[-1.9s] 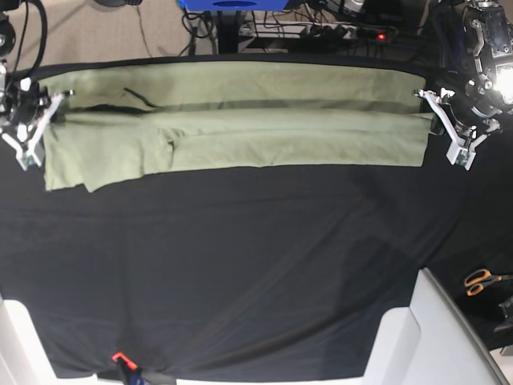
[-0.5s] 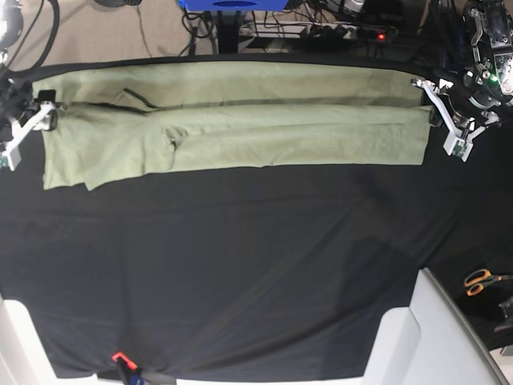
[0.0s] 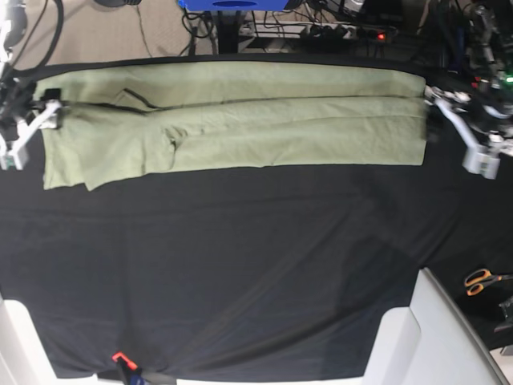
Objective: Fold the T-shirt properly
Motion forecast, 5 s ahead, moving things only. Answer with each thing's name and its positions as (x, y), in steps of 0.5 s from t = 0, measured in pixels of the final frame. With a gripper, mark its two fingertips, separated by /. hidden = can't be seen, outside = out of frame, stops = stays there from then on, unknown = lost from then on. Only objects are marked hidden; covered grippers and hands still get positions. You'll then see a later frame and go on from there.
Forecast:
robot's left gripper: (474, 153)/(427, 137) (432, 130)/(432, 130) (456, 128)/(456, 128) (460, 124)/(460, 124) (455, 120)/(455, 120) (456, 127)/(456, 127) (457, 126)/(457, 126) (457, 127)/(457, 127) (457, 126)/(456, 126) (457, 125)/(457, 125) (479, 123)/(467, 123)
robot's right gripper: (59, 130)/(34, 130) (97, 168)/(92, 169) (114, 134)/(113, 135) (112, 124)/(111, 125) (129, 130)/(128, 130) (125, 124)/(124, 124) (85, 129)/(84, 129) (71, 121)/(70, 121) (89, 134)/(88, 134) (71, 105)/(70, 105) (32, 134)/(31, 134)

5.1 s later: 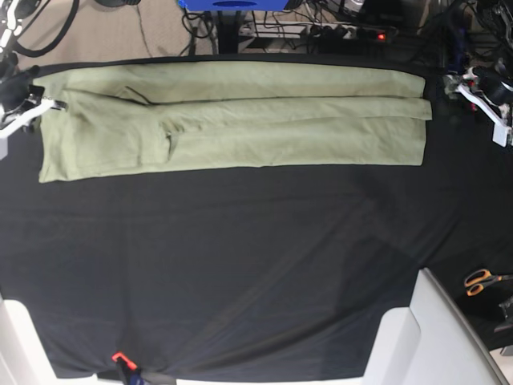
green T-shirt: (225, 118) (225, 118) (225, 118) (234, 118) (262, 120) (239, 120) (232, 120) (228, 120) stops
robot's left gripper: (477, 121)/(445, 120) (442, 119)/(410, 126) (410, 137)/(389, 143) (413, 135)/(411, 136) (428, 135)/(425, 135) (347, 142)/(344, 141) (311, 138)/(309, 138) (306, 156)/(303, 155) (294, 144)/(292, 143) (293, 145)/(290, 144) (262, 150)/(230, 135)
robot's right gripper: (32, 134)/(31, 133) (40, 134)/(39, 133) stops

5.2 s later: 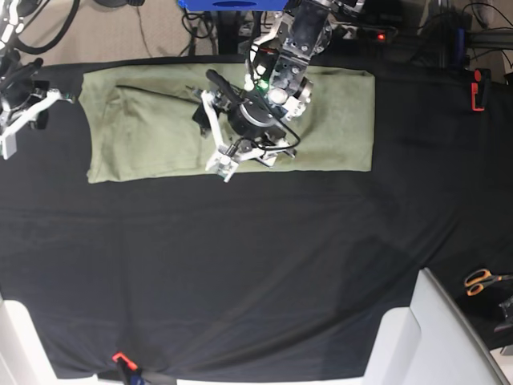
green T-shirt: (226, 120) (226, 120) (226, 120) (226, 120) (227, 120) (227, 120) (227, 120) (227, 120) (227, 120) (222, 118) (151, 123)
robot's left gripper: (240, 155)/(209, 136) (348, 131)/(348, 131) (353, 103)/(353, 103) (332, 101)/(332, 101) (366, 81)/(366, 81) (455, 99)/(455, 99) (462, 64)/(462, 64) (460, 65)/(460, 65) (458, 62)/(458, 62) (454, 59)/(454, 59) (452, 59)/(451, 59)
robot's right gripper: (41, 130)/(40, 130) (41, 132)/(40, 132) (41, 133)/(40, 133) (41, 133)/(40, 133) (41, 133)/(40, 133) (56, 137)/(47, 137) (102, 127)/(65, 128) (123, 131)/(92, 126) (141, 137)/(124, 134) (133, 134)/(131, 134) (64, 146)/(62, 145)

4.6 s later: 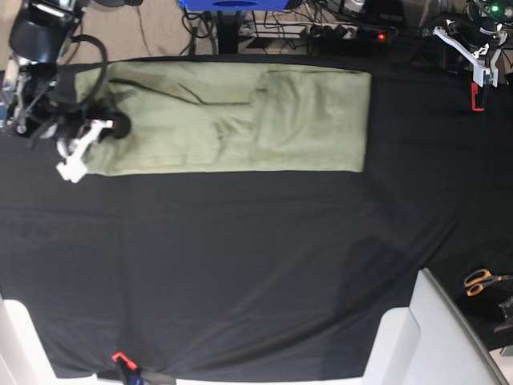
green T-shirt: (220, 118) (159, 123) (199, 122) (221, 123) (221, 124) (222, 124) (222, 125) (222, 124) (224, 121) stops
robot's left gripper: (454, 59)/(454, 59) (446, 61)/(446, 61) (443, 62)/(443, 62) (442, 62)/(442, 62) (442, 62)/(442, 62) (443, 62)/(443, 62) (446, 65)/(446, 65) (447, 67)/(446, 67) (447, 72)/(447, 72) stops
robot's right gripper: (124, 134)/(123, 134) (72, 153)/(70, 152) (156, 142)/(153, 141) (200, 144)/(198, 143) (204, 150)/(201, 149) (212, 152)/(209, 151) (217, 157)/(214, 156) (219, 155)/(216, 154) (244, 145)/(220, 138) (254, 136)/(235, 126) (199, 110)/(199, 110)

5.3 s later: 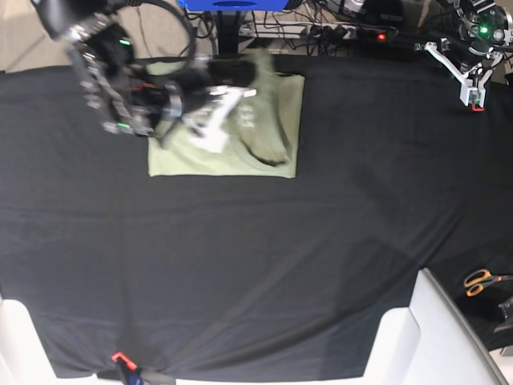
green T-shirt: (224, 118) (224, 118) (224, 118) (224, 118) (222, 119) (219, 121) (219, 121) (220, 120) (238, 124) (234, 162) (231, 156)
robot's left gripper: (446, 75)/(446, 75) (396, 90)/(396, 90) (307, 123)/(303, 121) (323, 125)/(283, 109) (280, 115)/(247, 103) (327, 125)/(291, 119) (292, 145)/(256, 144) (262, 133)/(247, 132) (268, 153)/(263, 150) (229, 208)/(228, 202) (215, 195)/(216, 189)
robot's right gripper: (256, 81)/(255, 81) (201, 131)/(201, 131) (136, 135)/(136, 135) (137, 130)/(137, 130) (137, 124)/(137, 124) (137, 119)/(137, 119) (138, 119)/(137, 119) (138, 119)/(137, 119) (138, 120)/(137, 120) (137, 121)/(137, 121) (137, 126)/(136, 126)

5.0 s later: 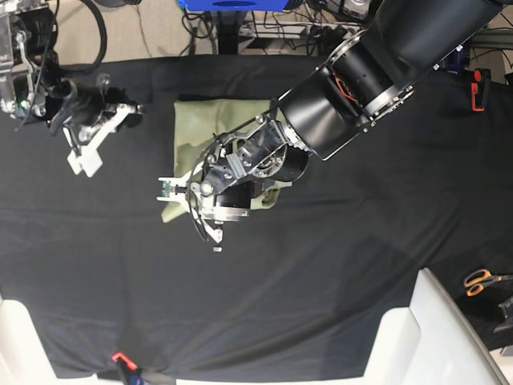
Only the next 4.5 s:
green T-shirt: (231, 156) (231, 163) (231, 170) (232, 175) stops
robot's left gripper: (215, 195)/(216, 189) (215, 194)/(216, 188) (215, 234)/(219, 190) (217, 280)/(222, 232) (222, 278)/(226, 230) (234, 269)/(237, 223) (241, 326)/(226, 284) (335, 219)/(335, 219) (389, 122)/(389, 122) (390, 96)/(390, 96)
robot's right gripper: (137, 126)/(136, 126) (137, 127)/(136, 127) (137, 127)/(137, 127) (137, 126)/(137, 126) (139, 125)/(138, 125) (148, 122)/(147, 122) (151, 135)/(150, 135) (186, 163)/(185, 163) (186, 234)/(158, 240) (209, 239)/(179, 247)

